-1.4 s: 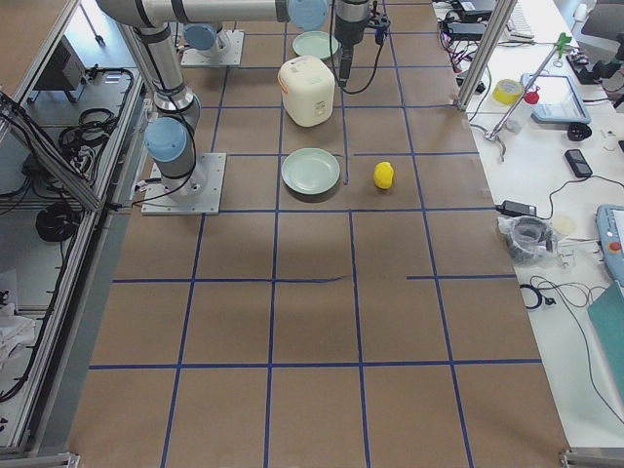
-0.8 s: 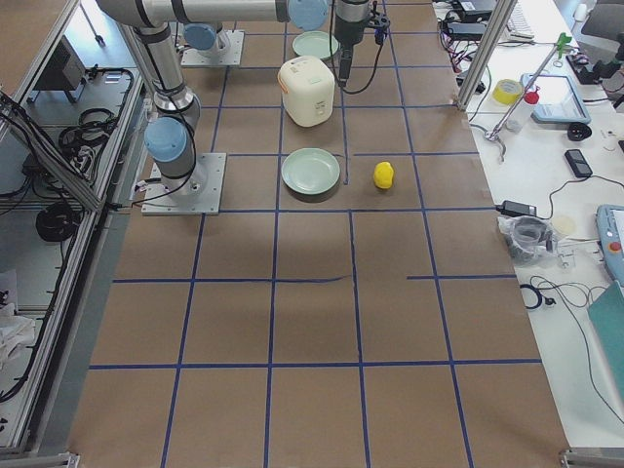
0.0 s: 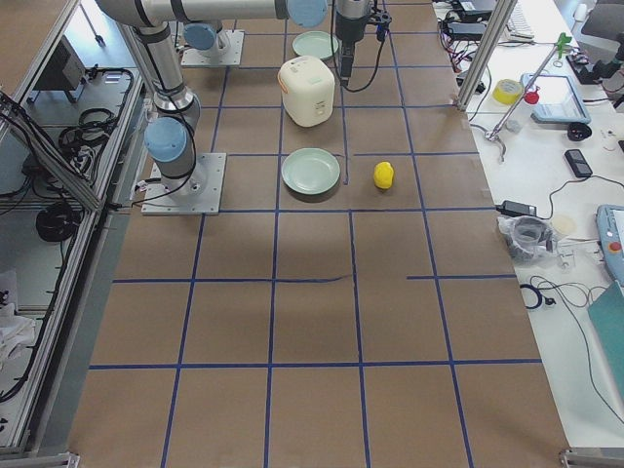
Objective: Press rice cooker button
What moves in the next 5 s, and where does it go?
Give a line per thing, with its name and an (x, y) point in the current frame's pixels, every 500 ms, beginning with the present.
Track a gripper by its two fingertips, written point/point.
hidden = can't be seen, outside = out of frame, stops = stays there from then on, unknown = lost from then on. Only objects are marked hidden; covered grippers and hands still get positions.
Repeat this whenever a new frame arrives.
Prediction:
black robot gripper: (343, 84)/(345, 84) (343, 86)/(345, 86) (340, 83)/(342, 83) (335, 77)/(337, 77) (326, 68)/(328, 68) (322, 71)/(324, 71) (317, 75)/(319, 75) stops

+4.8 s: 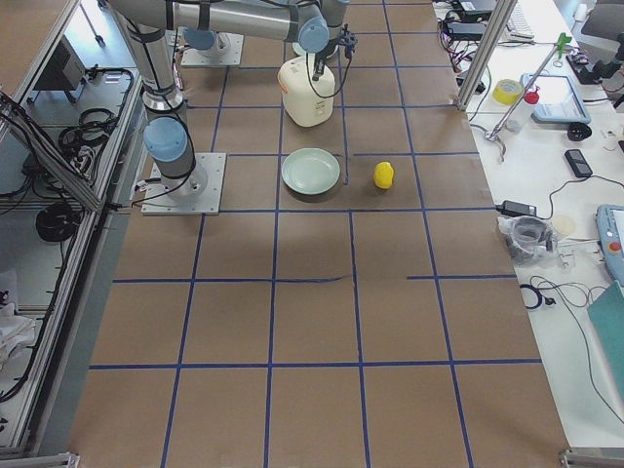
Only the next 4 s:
cream rice cooker lid: (306, 75) (305, 70) (303, 65) (301, 60) (299, 53) (296, 45) stops
black robot gripper: (314, 80)/(316, 80) (318, 73)/(320, 73) (322, 66)/(324, 66) (327, 58)/(329, 58) (337, 71)/(339, 71) (346, 83)/(348, 83) (348, 89)/(350, 89) (345, 88)/(347, 88) (344, 85)/(346, 85)

